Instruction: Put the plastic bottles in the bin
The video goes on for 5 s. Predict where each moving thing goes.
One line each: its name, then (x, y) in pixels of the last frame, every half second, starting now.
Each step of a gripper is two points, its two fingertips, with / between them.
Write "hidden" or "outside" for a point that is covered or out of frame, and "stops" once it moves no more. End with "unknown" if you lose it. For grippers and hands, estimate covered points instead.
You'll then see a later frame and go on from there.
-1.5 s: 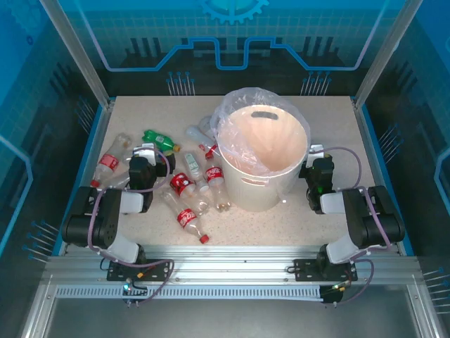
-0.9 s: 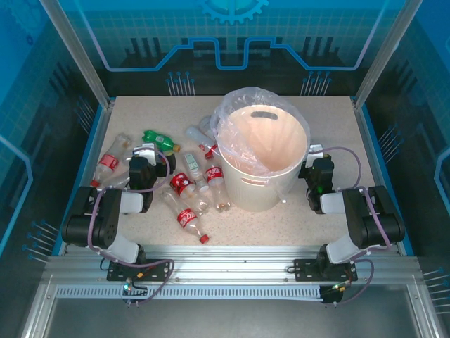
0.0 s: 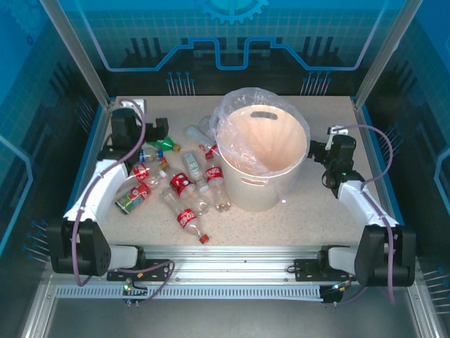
clear cola bottle with red label: (110, 159) (110, 159) (110, 159) (111, 160) (111, 161) (107, 139) (130, 113) (165, 102) (195, 103) (224, 104) (239, 104)
green bottle with yellow cap: (160, 141) (160, 141) (160, 141) (161, 140) (163, 137) (168, 131) stops
robot's left gripper: (135, 122)/(161, 121) (104, 141)/(128, 135) (94, 160)/(117, 153) (97, 162)/(119, 156) (104, 166)/(121, 162) (98, 152)/(114, 148) (128, 117)/(143, 116) (185, 95)/(197, 99) (223, 103)/(233, 110) (232, 109)/(241, 116) (233, 110)/(245, 120)
robot's right gripper: (312, 143)/(338, 147) (324, 153)/(347, 164) (322, 152)/(345, 161) (322, 152)/(345, 162) (321, 151)/(344, 161) (325, 143)/(349, 153) (327, 108)/(351, 117) (266, 90)/(286, 85) (230, 88)/(245, 80) (229, 83)/(240, 76) (235, 82)/(242, 78)

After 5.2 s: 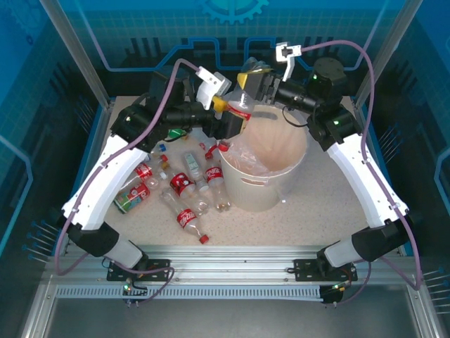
clear cola bottle with red label: (241, 103) (258, 102) (275, 102) (292, 101) (278, 117) (274, 133) (268, 145) (256, 154) (256, 155) (255, 156) (254, 159)
robot's left gripper: (229, 108)/(245, 121) (214, 113)/(229, 125) (214, 140)/(227, 143) (221, 142)/(221, 142) (222, 139)/(222, 139) (206, 153)/(206, 153) (207, 165)/(208, 165) (213, 164)/(213, 163) (216, 162)/(216, 162) (218, 169)/(218, 169) (220, 172)/(220, 172)
robot's right gripper: (240, 77)/(247, 75) (293, 50)/(300, 51) (304, 67)/(313, 69) (298, 78)/(307, 80) (273, 96)/(285, 94) (266, 112)/(278, 109) (258, 129)/(274, 124) (261, 127)/(280, 119) (282, 151)/(300, 146) (293, 170)/(306, 172) (283, 186)/(289, 188)

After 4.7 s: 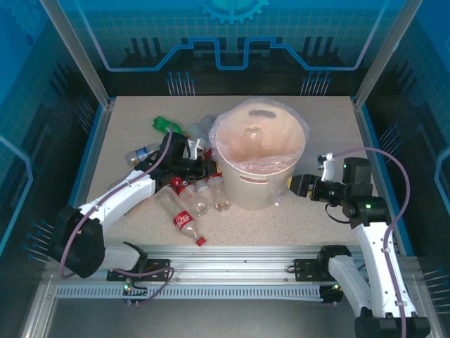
robot's left gripper: (219, 170)/(219, 170) (220, 172)/(220, 172) (220, 172)/(220, 172) (220, 172)/(222, 171) (197, 157)/(211, 153) (149, 154)/(170, 150) (134, 143)/(157, 146) (137, 148)/(158, 153) (139, 149)/(156, 153) (141, 145)/(154, 147) (139, 136)/(152, 137)
robot's right gripper: (288, 181)/(299, 183) (282, 183)/(287, 184) (284, 183)/(284, 183) (293, 184)/(295, 184) (308, 151)/(324, 153) (321, 136)/(340, 136) (320, 132)/(338, 132) (320, 132)/(339, 133) (322, 135)/(342, 136) (322, 135)/(342, 136) (319, 129)/(339, 128)

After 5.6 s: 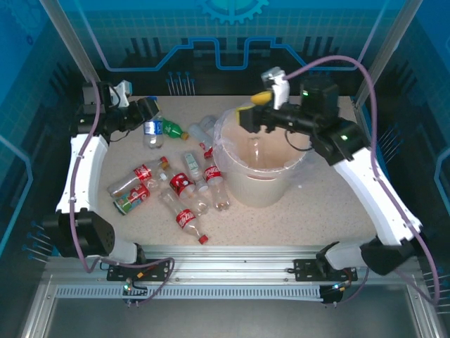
small water bottle with blue label: (153, 126) (171, 107) (185, 103) (190, 96) (218, 94) (255, 114) (260, 136) (258, 144) hidden hidden hidden
robot's left gripper: (148, 115)/(157, 108) (164, 95)/(170, 88) (181, 92)/(185, 85) (178, 93)/(185, 81) (151, 105)/(161, 88) (153, 137)/(167, 120) (157, 135)/(173, 121) (161, 138)/(176, 125) (163, 139)/(178, 127) (165, 139)/(176, 130) (166, 119)/(176, 112)
robot's right gripper: (237, 111)/(252, 101) (190, 116)/(202, 104) (181, 117)/(194, 109) (183, 113)/(192, 107) (214, 99)/(224, 93) (257, 135)/(268, 129) (261, 152)/(271, 146) (259, 163)/(272, 154) (257, 158)/(275, 145) (265, 142)/(285, 131) (262, 134)/(282, 127)

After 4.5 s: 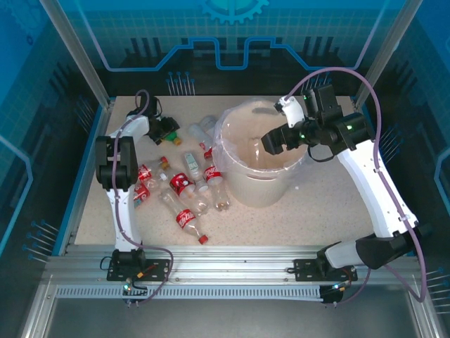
green bottle with yellow cap: (166, 132) (177, 123) (187, 115) (198, 106) (202, 110) (205, 112) (208, 103) (227, 93) (255, 114) (263, 143) (263, 158)
robot's left gripper: (165, 139)/(176, 130) (166, 118)/(176, 111) (182, 106)/(191, 104) (199, 112)/(205, 115) (206, 118)/(211, 123) (206, 118)/(211, 123) (201, 116)/(211, 126) (191, 135)/(206, 141) (163, 148)/(185, 145) (130, 168)/(156, 162) (121, 169)/(148, 170)
robot's right gripper: (265, 142)/(285, 131) (262, 133)/(282, 126) (247, 113)/(264, 108) (213, 103)/(230, 98) (198, 107)/(213, 104) (198, 106)/(207, 106) (199, 94)/(208, 93) (219, 84)/(228, 83) (249, 113)/(260, 108) (258, 150)/(268, 145) (256, 158)/(266, 153)

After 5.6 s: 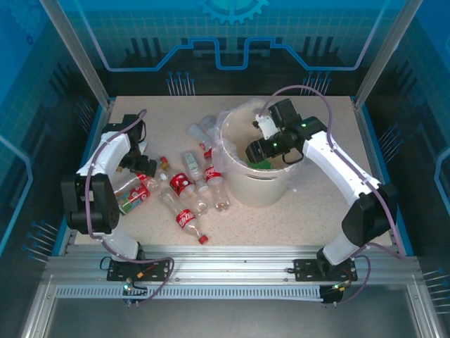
clear cola bottle with red label: (136, 177) (136, 175) (135, 173) (133, 171) (131, 164) (137, 147) (157, 127) (173, 111) (176, 111) (178, 110) (181, 110)
robot's left gripper: (122, 171)/(148, 176) (128, 168)/(152, 174) (130, 163)/(153, 169) (133, 158)/(152, 163) (135, 156)/(149, 159) (130, 130)/(144, 131) (142, 93)/(154, 90) (171, 94)/(177, 89) (179, 97)/(184, 92) (179, 98)/(184, 93) (150, 94)/(161, 85)
robot's right gripper: (250, 156)/(266, 149) (252, 145)/(270, 137) (253, 148)/(271, 140) (255, 149)/(274, 141) (258, 145)/(277, 137) (252, 138)/(272, 130) (230, 127)/(247, 116) (188, 127)/(205, 111) (176, 124)/(191, 113) (177, 120)/(187, 114) (175, 111)/(183, 104)

